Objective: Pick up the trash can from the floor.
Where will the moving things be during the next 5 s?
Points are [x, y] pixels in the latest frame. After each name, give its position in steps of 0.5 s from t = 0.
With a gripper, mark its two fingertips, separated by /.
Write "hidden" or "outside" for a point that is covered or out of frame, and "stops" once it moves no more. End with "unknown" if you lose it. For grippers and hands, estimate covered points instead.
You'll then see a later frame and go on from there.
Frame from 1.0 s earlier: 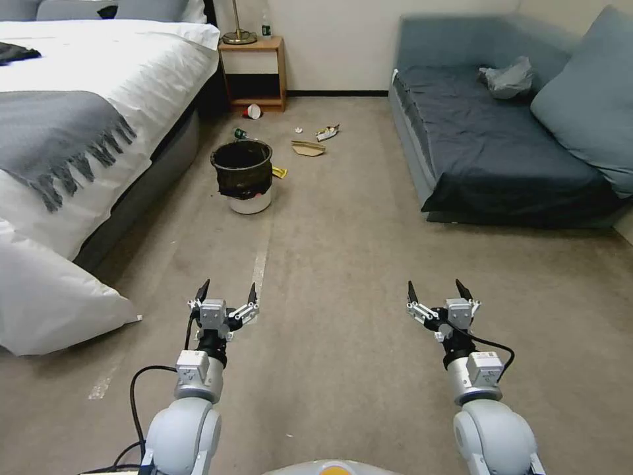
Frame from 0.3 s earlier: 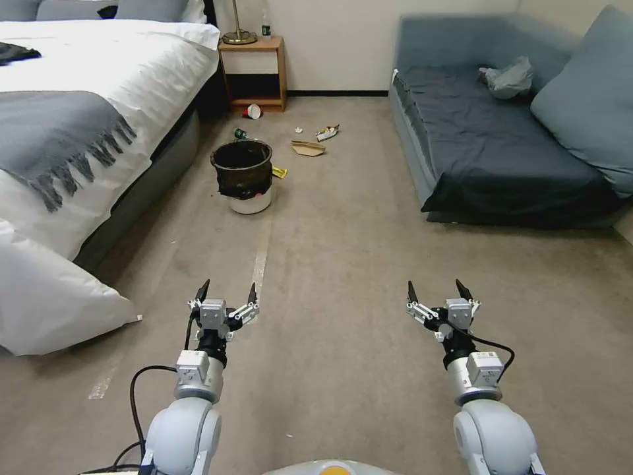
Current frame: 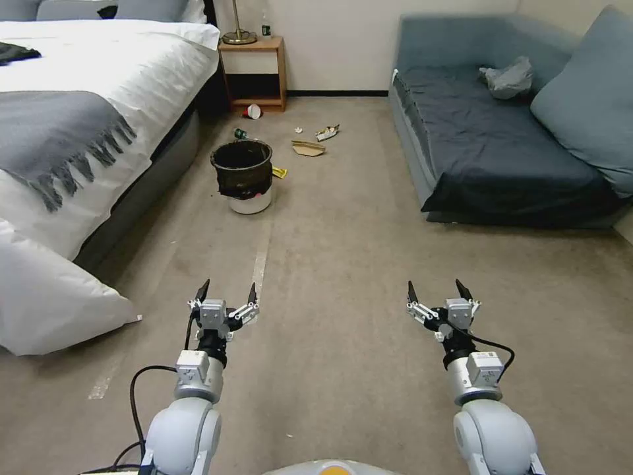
trash can with black liner: [243, 176] [243, 176] [243, 176] [278, 173] [294, 171] [295, 174] [295, 184] [294, 197] [292, 214] [289, 238] [285, 263]
robot's left gripper: [210, 279]/[255, 281] [193, 282]/[239, 276] [190, 279]/[235, 272] stops
robot's right gripper: [457, 279]/[411, 281] [483, 304]/[429, 305] [481, 304]/[428, 306] stops

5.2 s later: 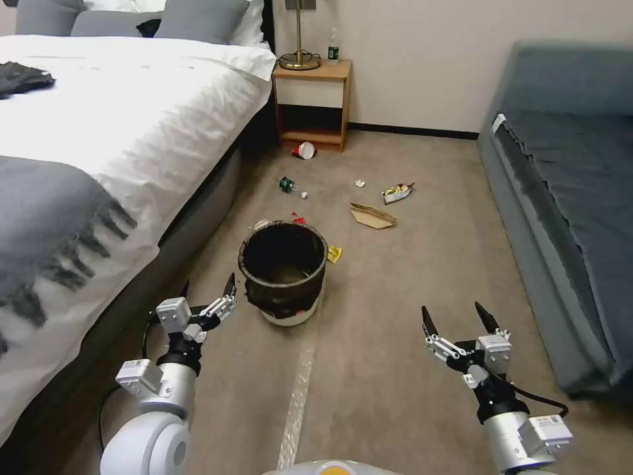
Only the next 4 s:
trash can with black liner: [284, 272] [284, 274] [285, 275] [285, 275] [285, 275] [284, 278] [282, 277] [277, 262] [278, 259]
robot's left gripper: [189, 279]/[234, 271] [190, 275]/[233, 266] [198, 246]/[236, 234] [216, 252]/[248, 238] [228, 264]/[256, 251] [243, 267]/[257, 261] [242, 266]/[244, 265] [229, 247]/[231, 246] [230, 243]/[231, 242]
robot's right gripper: [477, 302]/[425, 307] [476, 303]/[425, 307] [476, 300]/[425, 304] [467, 298]/[417, 302] [456, 296]/[408, 301] stops

